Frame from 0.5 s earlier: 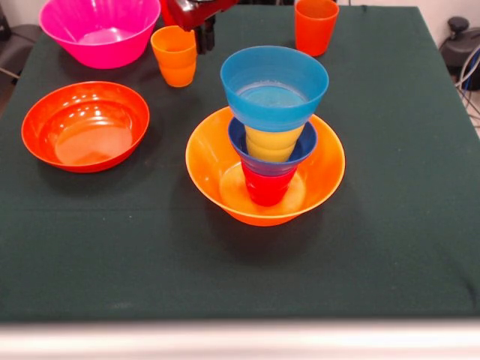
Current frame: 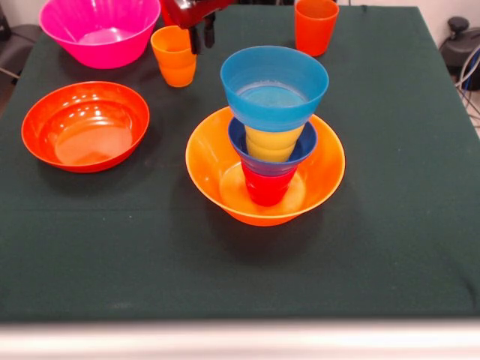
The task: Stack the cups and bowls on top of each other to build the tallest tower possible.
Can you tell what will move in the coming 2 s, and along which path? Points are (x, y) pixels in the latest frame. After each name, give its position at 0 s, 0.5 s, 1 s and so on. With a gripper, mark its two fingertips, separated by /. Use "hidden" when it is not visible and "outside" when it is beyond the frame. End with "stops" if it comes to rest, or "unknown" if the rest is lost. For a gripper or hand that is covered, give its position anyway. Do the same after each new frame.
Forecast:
gripper: (209, 45)/(203, 49) (211, 38)/(190, 49) (207, 41)/(186, 52) (206, 38)/(184, 49) (201, 31)/(180, 41)

